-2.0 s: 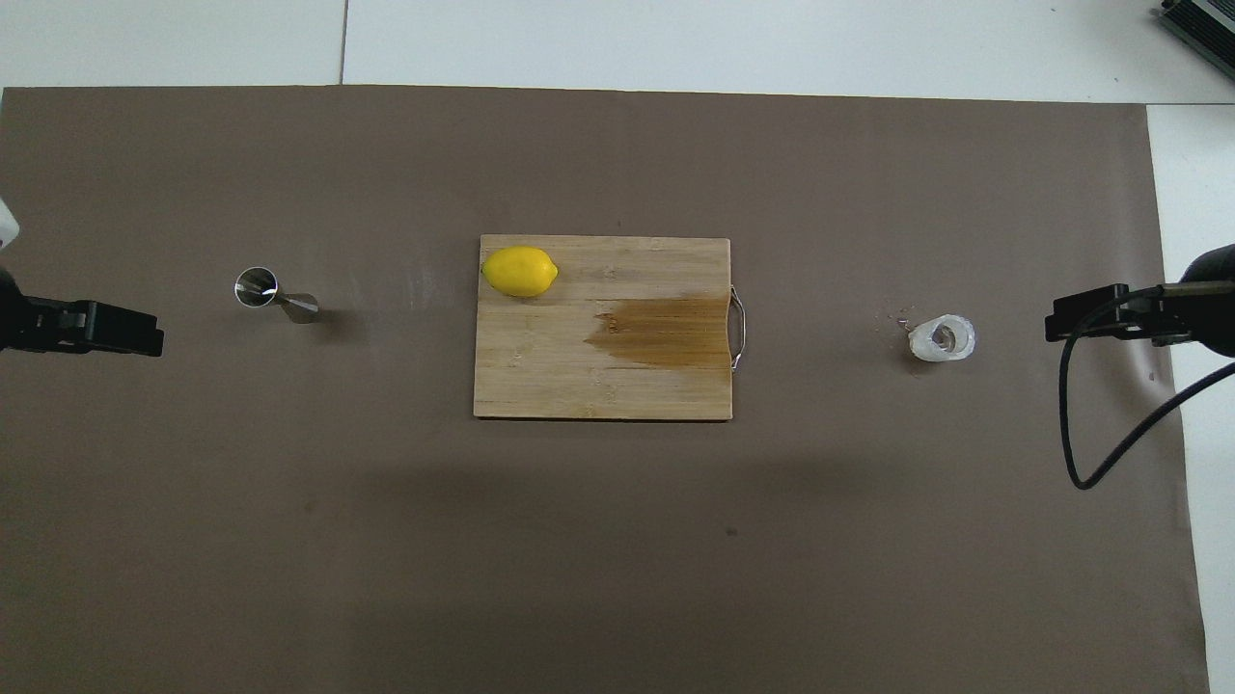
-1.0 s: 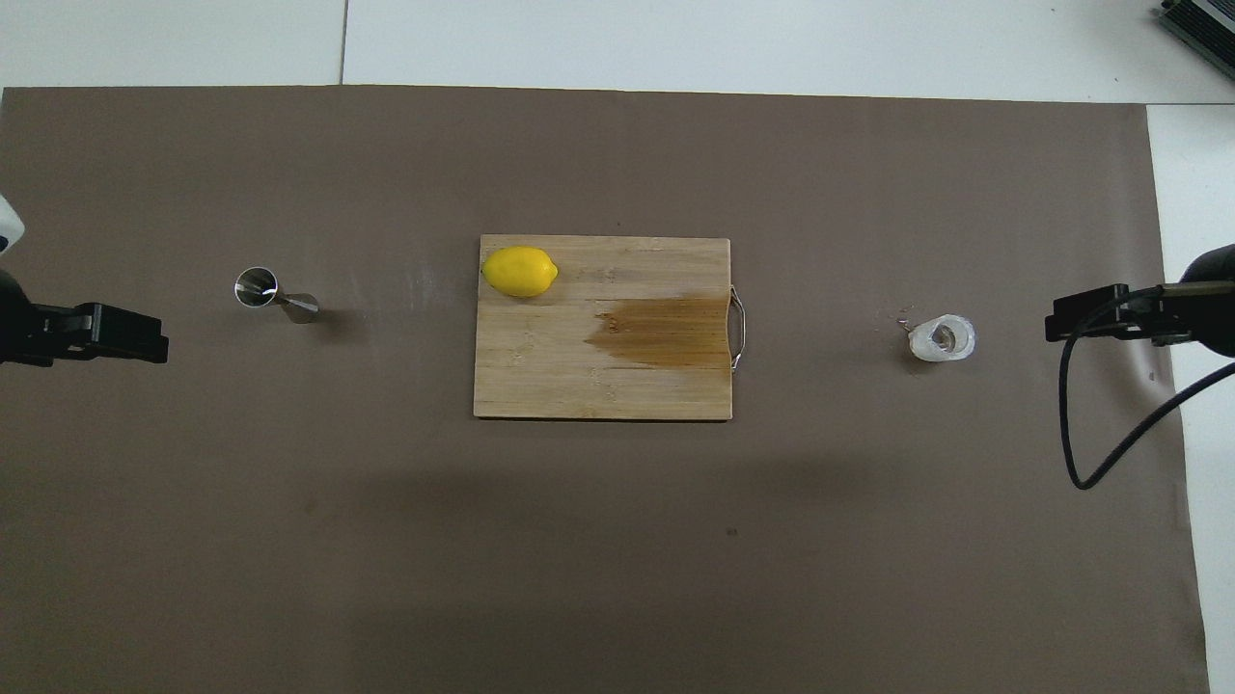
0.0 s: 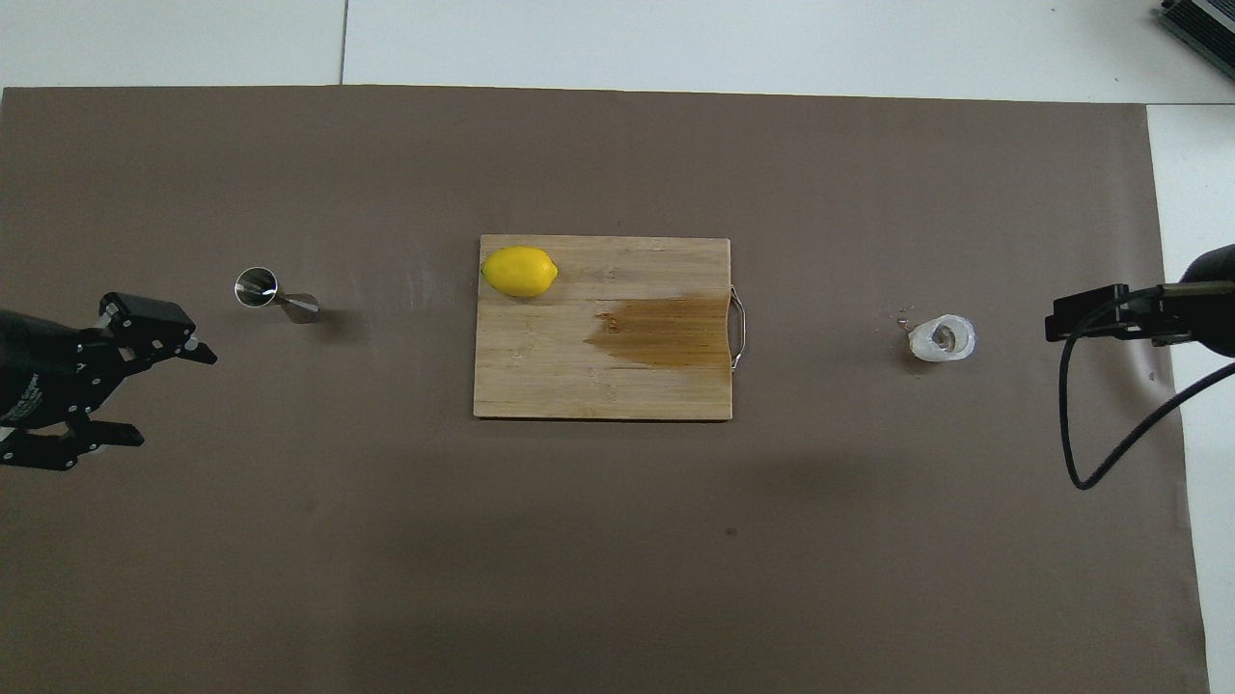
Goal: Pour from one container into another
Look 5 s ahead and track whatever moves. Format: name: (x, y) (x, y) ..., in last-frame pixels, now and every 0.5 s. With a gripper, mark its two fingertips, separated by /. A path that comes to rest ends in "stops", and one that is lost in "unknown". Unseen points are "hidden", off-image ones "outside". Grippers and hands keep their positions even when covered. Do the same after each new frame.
robot's left gripper: (202, 354)/(134, 430) (181, 313)/(164, 410) (181, 289)/(211, 377) (174, 290)/(225, 361) (189, 299)/(247, 352) (198, 297)/(257, 337) (212, 287)/(274, 318) (220, 278)/(281, 306) (219, 266)/(280, 292) (222, 265)/(284, 289) (243, 264)/(294, 285)

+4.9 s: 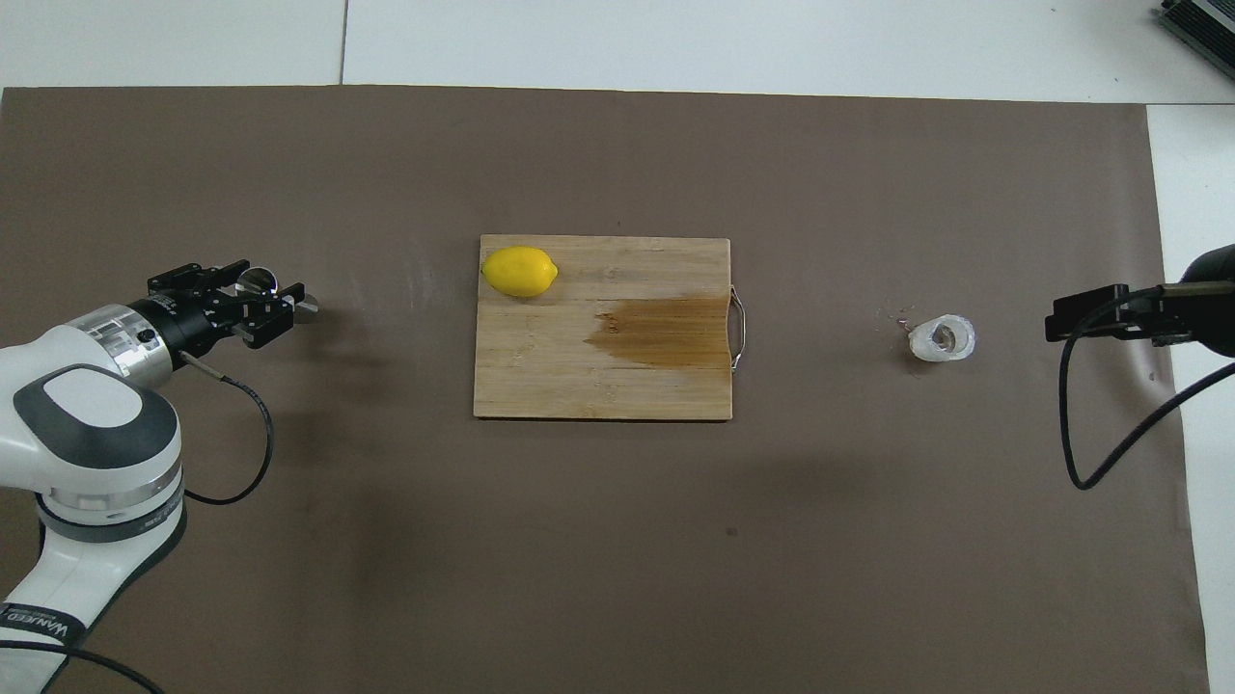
steel jigger: (276, 297) (276, 297) (276, 297) (276, 297) (276, 297) (275, 296) (272, 293) (274, 290) (294, 278) (373, 267) (477, 277)
robot's left gripper: (243, 264)/(295, 285) (237, 263)/(290, 286) (240, 265)/(291, 288) (237, 269)/(288, 291) (230, 272)/(281, 293) (236, 272)/(283, 292) (247, 274)/(279, 288) (246, 271)/(278, 285) (260, 262)/(292, 277) (353, 242)/(384, 261) (466, 251)/(496, 279)

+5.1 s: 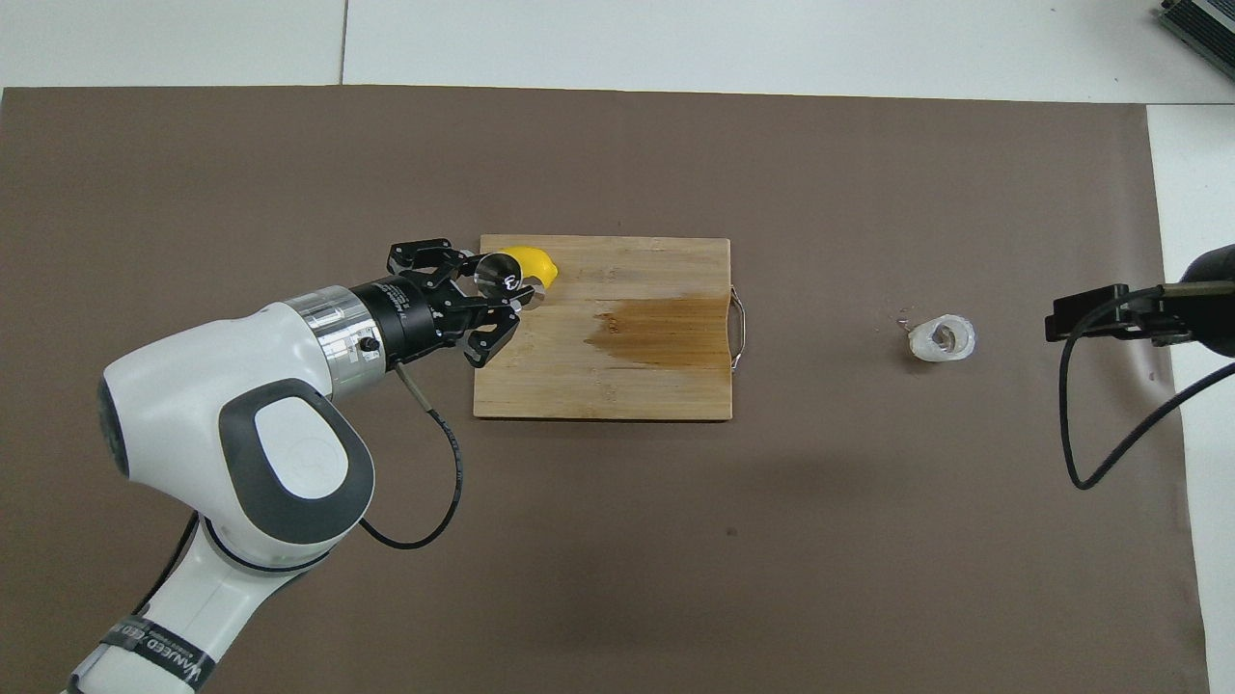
steel jigger: (507, 281) (565, 297) (605, 294) (639, 306) (656, 324) (665, 334) stops
robot's left gripper: (499, 257)/(528, 287) (565, 282)/(594, 314) (599, 260)/(626, 293) (639, 284)/(664, 315) (656, 302)/(679, 334) (664, 313)/(686, 345) (655, 305)/(689, 356) (653, 293)/(695, 357) (634, 276)/(672, 346) (595, 274)/(609, 355) (571, 283)/(550, 361)
robot's right gripper: (1155, 333)/(1054, 329) (1155, 333)/(1054, 329) (1155, 333)/(1054, 329) (1155, 333)/(1054, 329) (1155, 333)/(1054, 329) (1155, 333)/(1054, 329) (1155, 333)/(1054, 329) (1155, 333)/(1054, 329) (1155, 333)/(1054, 329) (1152, 339)/(1053, 342) (1134, 295)/(1063, 356)

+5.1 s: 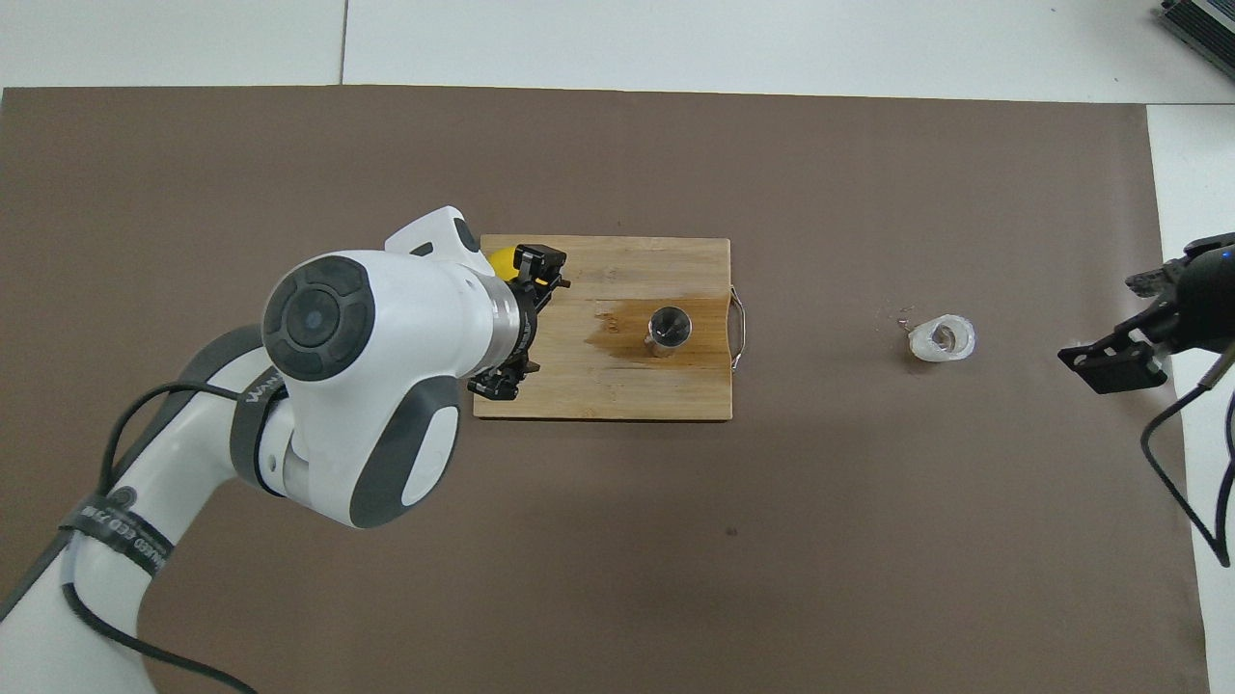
small clear glass: (942, 339) (942, 339) (942, 339) (942, 339) (942, 339) (942, 339) (940, 339) (931, 326) (902, 315) (840, 313) (780, 320)
robot's left gripper: (558, 281)/(532, 358) (436, 261)/(378, 326) (298, 277)/(216, 314) (190, 301)/(85, 317) (148, 327)/(34, 336) (151, 343)/(37, 350) stops
robot's right gripper: (1135, 288)/(1071, 356) (1102, 289)/(1090, 373) (1031, 285)/(1034, 357) (968, 305)/(970, 369) (944, 307)/(950, 371) (929, 313)/(936, 376) (922, 318)/(926, 371) (922, 325)/(924, 359) (879, 294)/(879, 331) (826, 302)/(824, 341) (775, 310)/(772, 350)

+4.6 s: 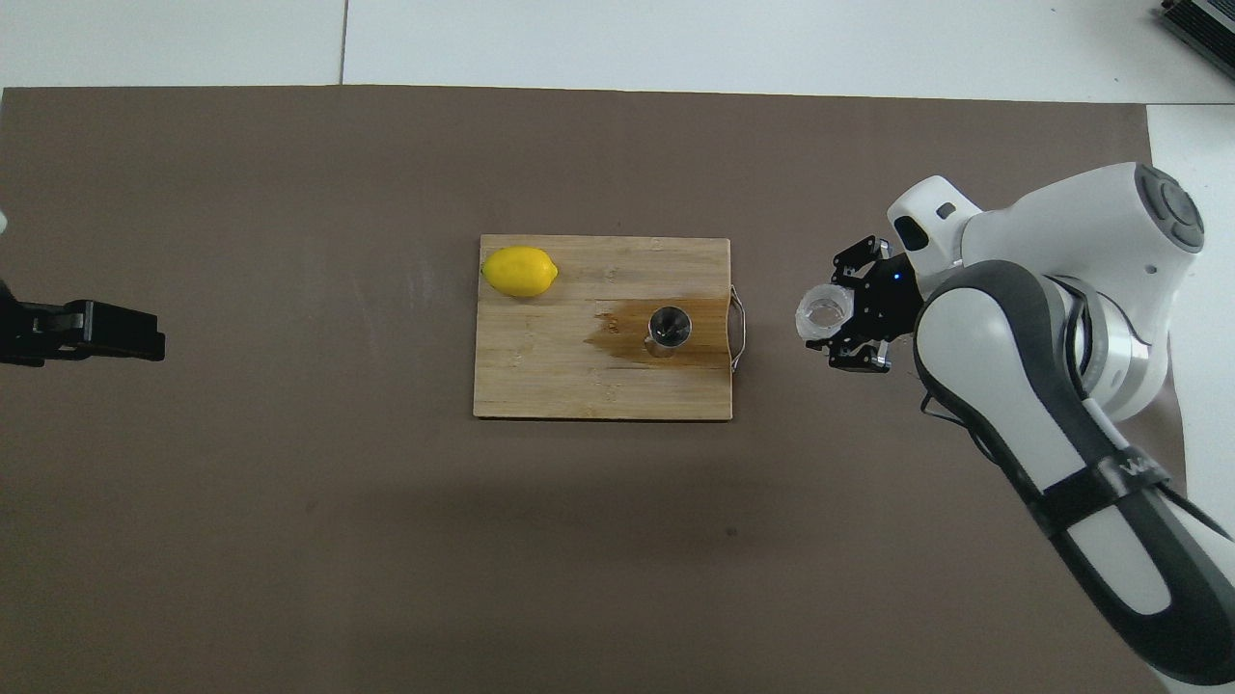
small clear glass: (824, 312) (765, 323) (724, 322) (711, 309) hidden hidden hidden hidden hidden hidden hidden
robot's right gripper: (815, 303)/(813, 343) (759, 314)/(757, 355) (742, 297)/(741, 340) (717, 284)/(720, 326) (712, 273)/(719, 314) (706, 274)/(718, 314) (699, 276)/(714, 314) (699, 272)/(715, 310) (703, 275)/(719, 313) stops

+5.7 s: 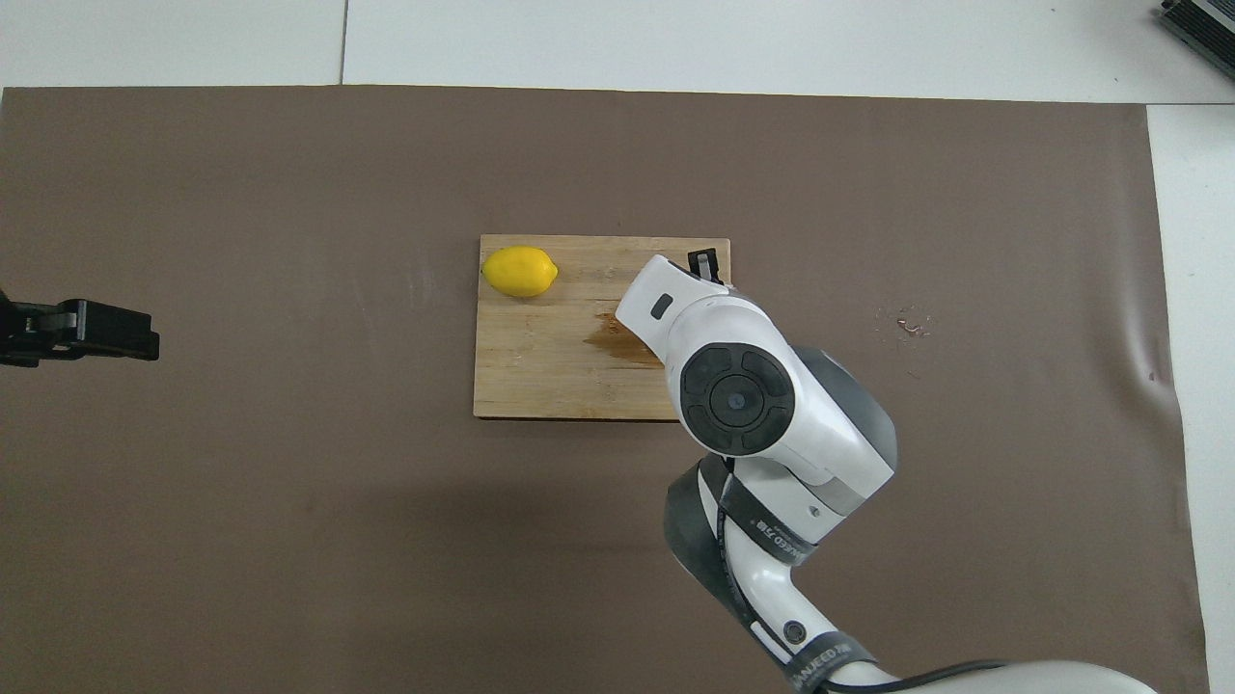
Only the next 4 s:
small clear glass: hidden hidden (815, 273) (917, 302) (919, 320) (920, 337) stops
robot's right gripper: (705, 281)/(712, 322) (722, 278)/(723, 319) (818, 250)/(814, 291) (902, 288)/(896, 325) (906, 319)/(901, 354) (911, 303)/(903, 358) (935, 311)/(922, 377) (1006, 341)/(967, 398) (1103, 402)/(1020, 424)

